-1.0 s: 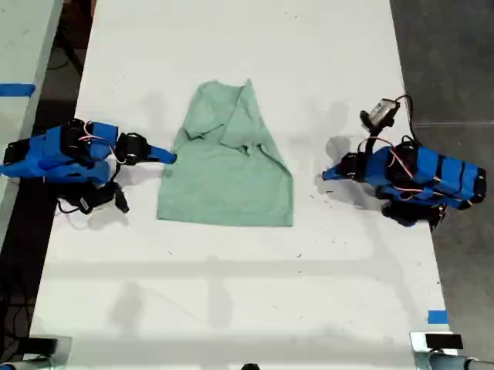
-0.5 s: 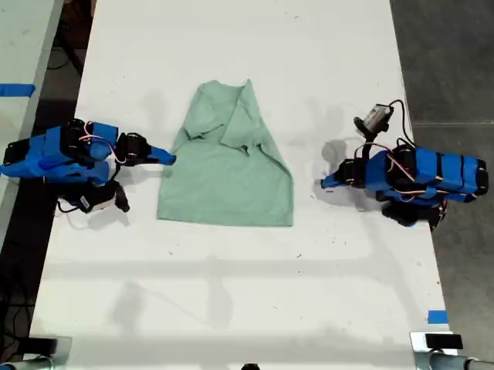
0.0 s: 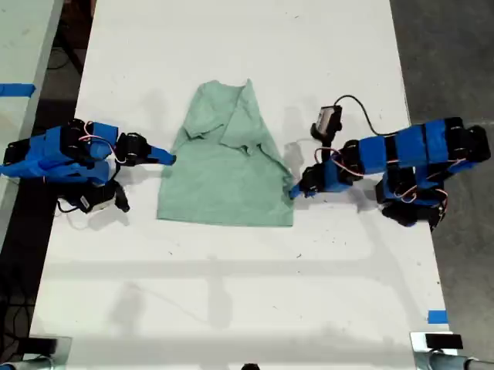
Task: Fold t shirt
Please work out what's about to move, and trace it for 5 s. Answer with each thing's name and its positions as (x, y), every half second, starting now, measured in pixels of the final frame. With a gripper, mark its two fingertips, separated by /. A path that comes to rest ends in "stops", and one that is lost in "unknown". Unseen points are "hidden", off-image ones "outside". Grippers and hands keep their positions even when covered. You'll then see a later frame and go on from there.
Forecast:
green t-shirt: (225, 163) (227, 163) (240, 165) (229, 160) (227, 160) stops
robot's right gripper: (303, 191)/(312, 192) (295, 192)/(303, 192) (302, 190)/(304, 190) (260, 181)/(261, 181) (243, 188)/(244, 188) (238, 195)/(244, 195) (255, 183)/(264, 183) (301, 173)/(302, 173) (314, 180)/(315, 180) (318, 178)/(319, 179) (318, 178)/(319, 178)

